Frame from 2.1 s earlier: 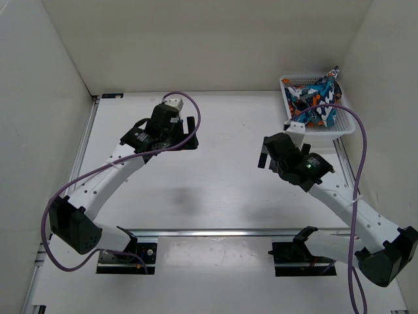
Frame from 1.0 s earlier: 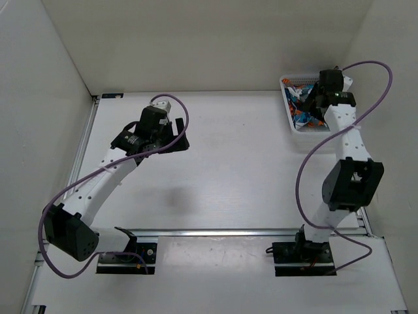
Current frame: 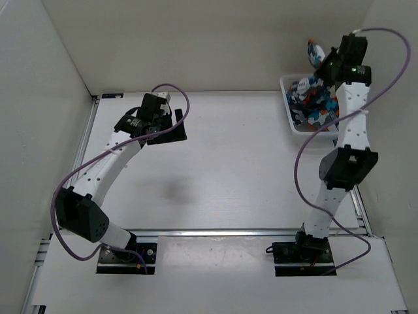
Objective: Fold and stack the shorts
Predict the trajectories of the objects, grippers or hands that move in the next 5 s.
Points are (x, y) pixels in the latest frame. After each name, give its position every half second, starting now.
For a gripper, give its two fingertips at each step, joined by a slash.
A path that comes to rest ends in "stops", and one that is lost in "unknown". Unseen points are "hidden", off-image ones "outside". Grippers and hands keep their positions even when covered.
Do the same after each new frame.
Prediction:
colorful patterned shorts: (313, 97) (267, 95) (227, 177) (224, 184) (218, 170) (198, 118) (201, 146) (204, 159) (205, 157) (211, 144) (220, 133)
robot's left gripper: (164, 140)/(185, 137) (126, 118)/(147, 109) (138, 144)/(158, 136) (164, 187)/(183, 179) (175, 183)/(175, 183) (153, 103)/(153, 103) (186, 159)/(206, 155) (133, 181)/(150, 166) (133, 195)/(143, 184) (146, 149)/(146, 149) (147, 160)/(159, 148)
robot's right gripper: (315, 73)/(315, 73) (280, 37)/(280, 37) (262, 139)/(281, 143) (211, 164)/(229, 165) (216, 166)/(216, 166) (214, 70)/(214, 70) (287, 119)/(302, 126) (237, 178)/(251, 181) (221, 187)/(226, 186) (235, 127)/(235, 127) (262, 156)/(275, 156)

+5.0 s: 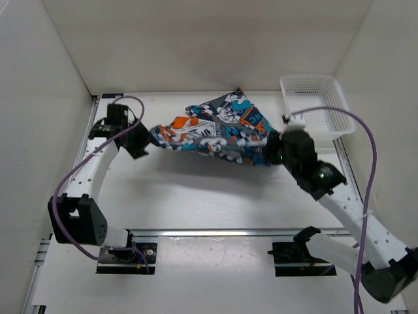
colorful patterned shorts: (220, 133) (226, 145) (228, 149) (228, 148) (227, 139) (224, 126) (206, 136) (195, 163) (199, 162) (194, 147) (202, 161)
robot's left gripper: (148, 153)/(158, 143) (143, 171)/(159, 157) (153, 176)/(169, 164) (159, 169)/(167, 164) (164, 162)/(164, 162) (146, 101)/(146, 101) (80, 90)/(80, 90) (95, 81)/(95, 81) (139, 101)/(139, 101) (134, 94)/(134, 94) (150, 151)/(150, 151)
robot's right gripper: (262, 148)/(273, 148) (257, 180)/(275, 192) (255, 194)/(261, 212) (261, 190)/(262, 197) (263, 170)/(263, 170) (282, 114)/(282, 114) (304, 118)/(304, 118) (286, 114)/(286, 114) (247, 118)/(247, 118) (240, 109)/(240, 109) (260, 142)/(260, 142)

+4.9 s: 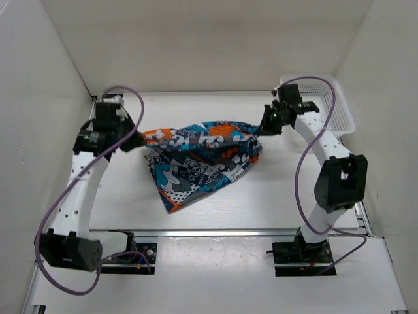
colorful patterned shorts: (201, 160) (207, 166) (210, 168) (191, 171) (191, 171) (191, 171) (193, 167) (194, 165) (196, 164) (200, 163) (210, 160)
robot's left gripper: (145, 141)/(145, 141) (153, 192)/(172, 181) (158, 181)/(175, 172) (154, 167)/(170, 159) (152, 167)/(169, 160) (152, 168)/(168, 160) (152, 165)/(168, 158) (152, 165)/(168, 158) (152, 167)/(169, 159) (152, 166)/(168, 159) (148, 166)/(162, 159)
robot's right gripper: (257, 134)/(257, 134) (264, 157)/(283, 163) (265, 160)/(275, 163) (237, 169)/(253, 173) (246, 166)/(255, 169) (249, 174)/(249, 174) (249, 144)/(249, 144) (248, 148)/(263, 149) (250, 148)/(259, 149) (254, 146)/(254, 146) (264, 131)/(264, 131)

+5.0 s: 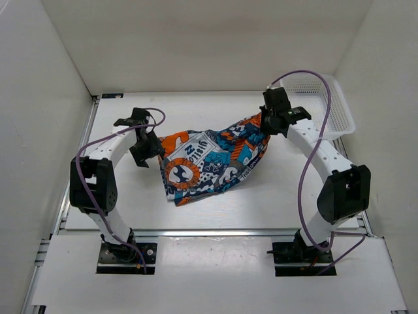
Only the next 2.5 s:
colorful patterned shorts: (210, 160) (201, 162) (194, 167) stops
robot's left gripper: (148, 166)/(162, 159) (164, 170)/(164, 170) (163, 170)/(163, 170) (138, 150)/(144, 145) (173, 153)/(173, 153) (164, 145)/(177, 141)
robot's right gripper: (264, 131)/(264, 131) (226, 126)/(226, 126) (179, 152)/(179, 152) (173, 152)/(187, 145) (212, 171)/(213, 170) (211, 154)/(232, 151)

